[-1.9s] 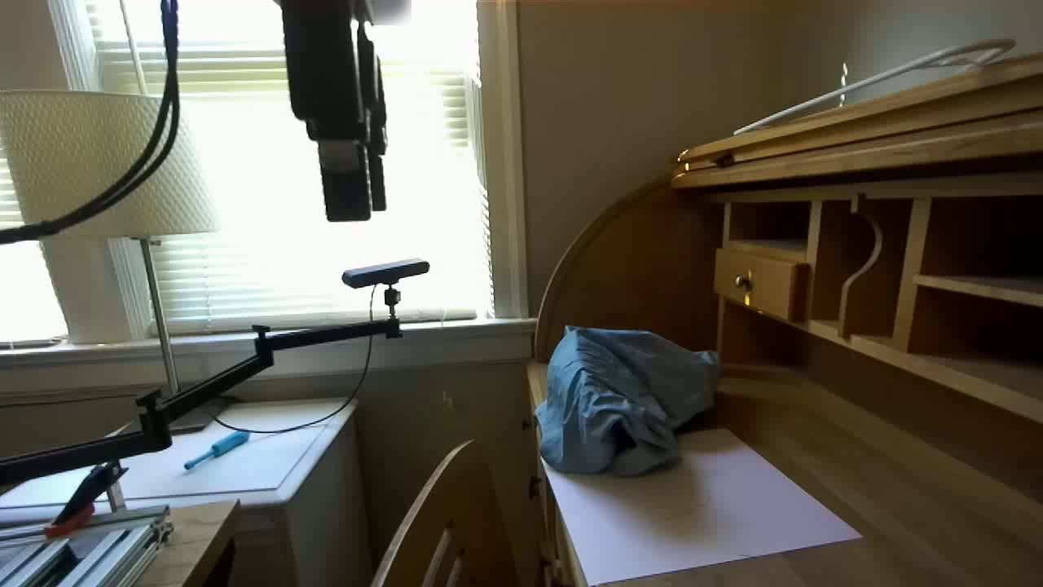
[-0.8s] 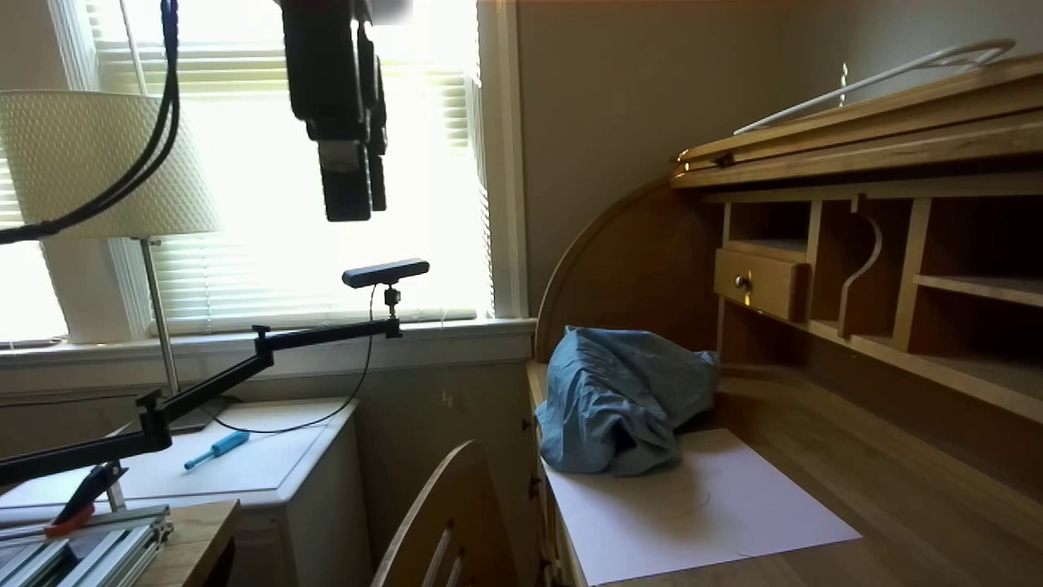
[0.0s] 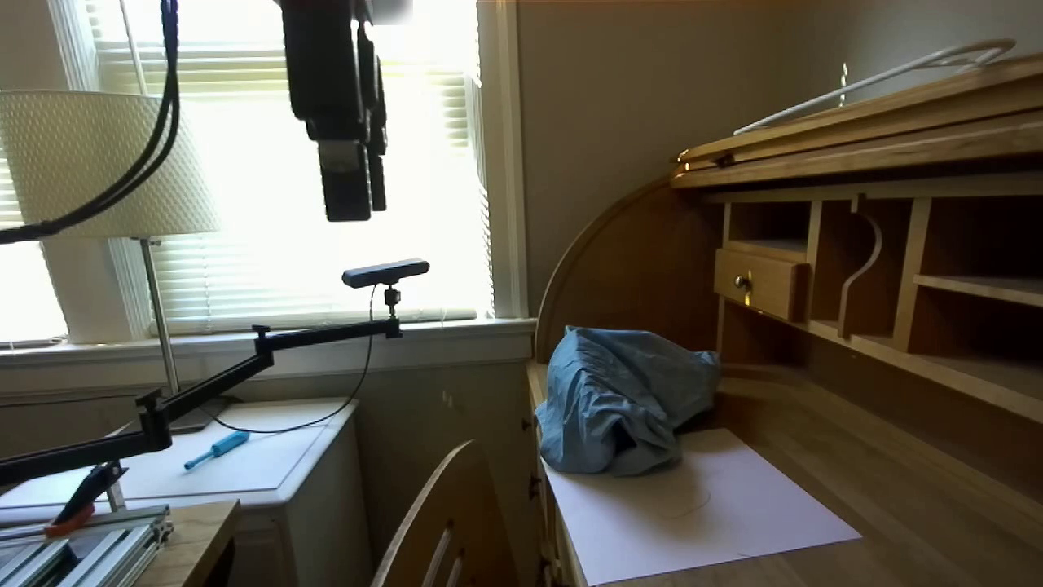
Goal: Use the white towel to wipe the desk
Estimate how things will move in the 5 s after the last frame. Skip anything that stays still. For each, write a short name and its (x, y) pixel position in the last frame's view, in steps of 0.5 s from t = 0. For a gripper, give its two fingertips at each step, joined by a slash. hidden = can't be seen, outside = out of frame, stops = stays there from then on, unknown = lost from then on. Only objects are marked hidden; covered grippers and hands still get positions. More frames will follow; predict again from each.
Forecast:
gripper: (350, 220)/(373, 213) (471, 268)/(486, 244) (657, 420)/(660, 347) outside/(842, 477) outside outside outside outside outside outside outside

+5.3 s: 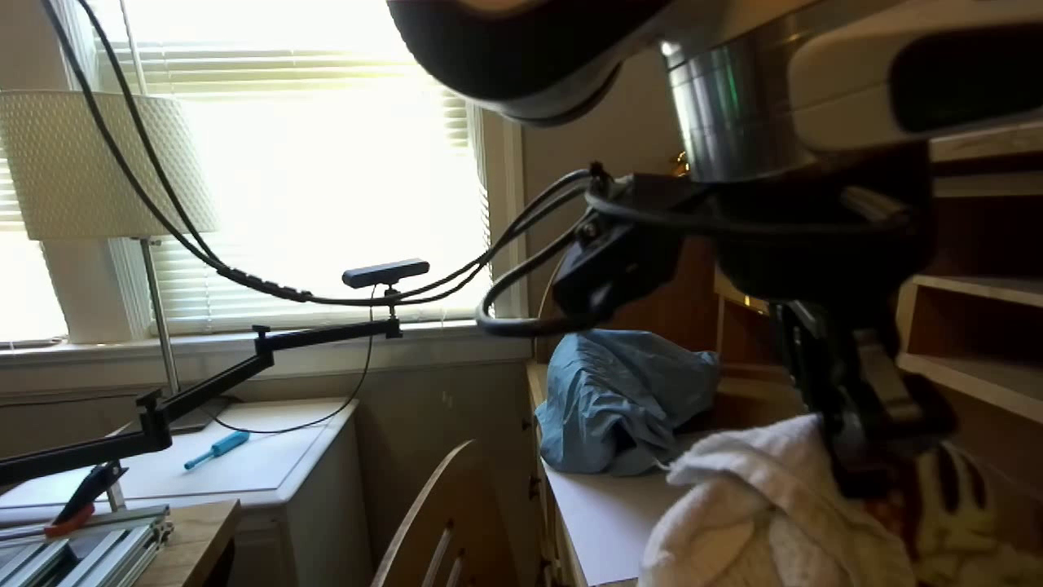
white patterned towel: (823, 530) (776, 491) (783, 516) (797, 536) (806, 557) (824, 568) (840, 573) (853, 576) (858, 573) (862, 567) (878, 564)
gripper: (871, 501)/(863, 489) (763, 424)/(758, 415) (781, 474)/(775, 464) (788, 484)/(783, 473) (811, 540)/(805, 530) outside/(819, 580) (885, 585)/(878, 575) outside outside outside/(809, 583) outside

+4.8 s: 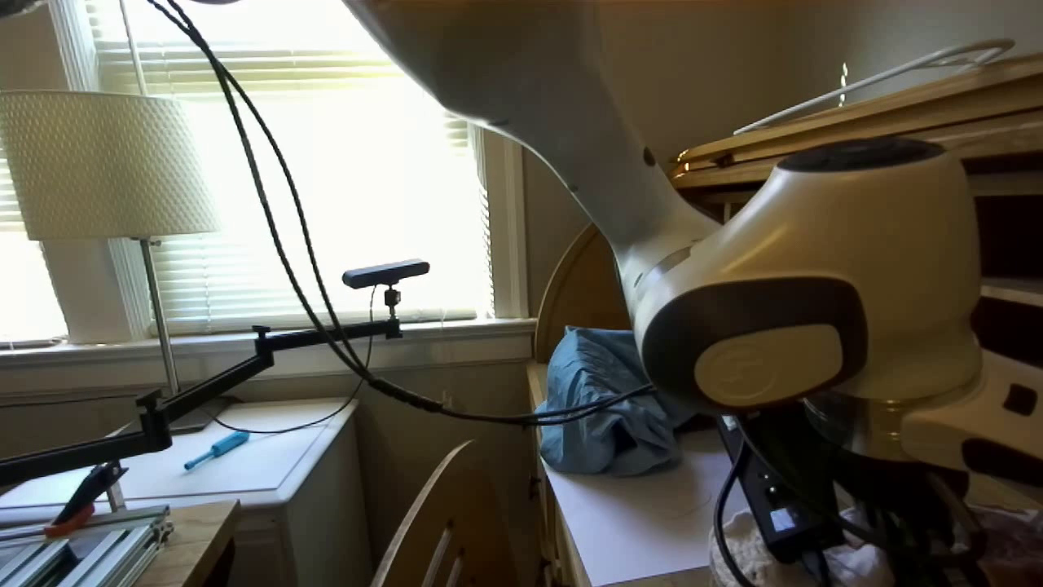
white patterned towel: (864, 564) (894, 565) (856, 574) (801, 560) (817, 557) (851, 555) (878, 554) (865, 553) (851, 551) (892, 556) (884, 555)
gripper: outside/(900, 585) outside outside outside (901, 584)/(895, 574) outside outside outside outside/(859, 583) outside/(983, 585) outside

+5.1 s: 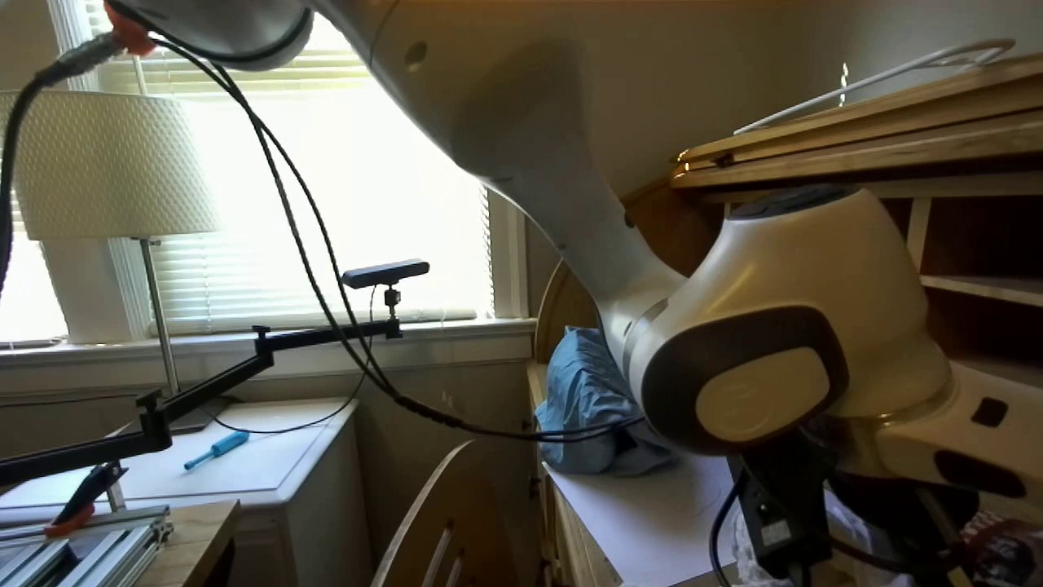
white patterned towel: (877, 554) (832, 554) (812, 554) (854, 555) (850, 558) (789, 557) (767, 553) (860, 556) (986, 563) hidden hidden
gripper: outside outside outside outside outside outside outside (978, 576)/(969, 565) outside outside outside

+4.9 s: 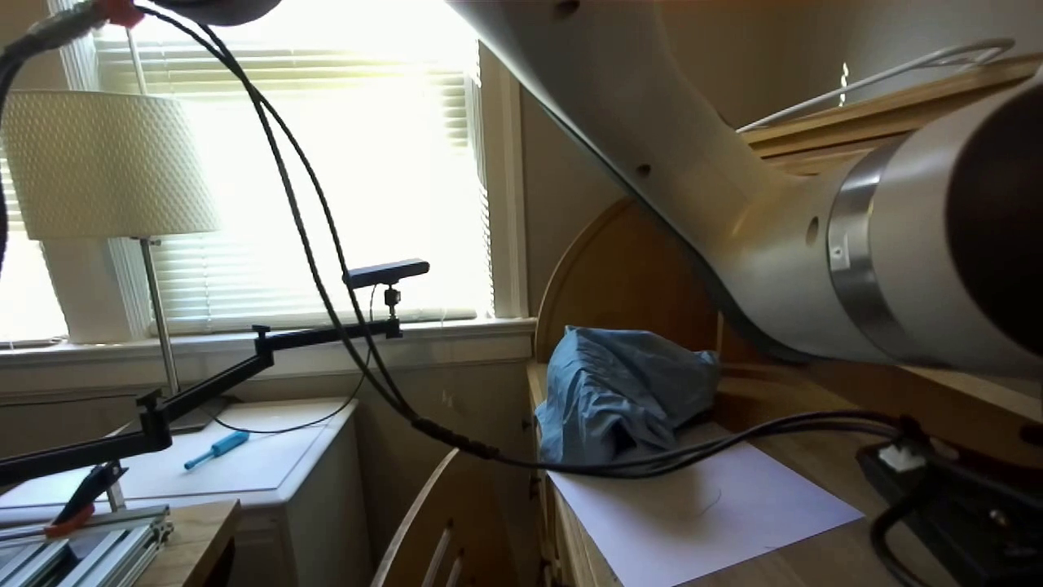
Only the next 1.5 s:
gripper: outside outside outside (934, 577)/(828, 477)

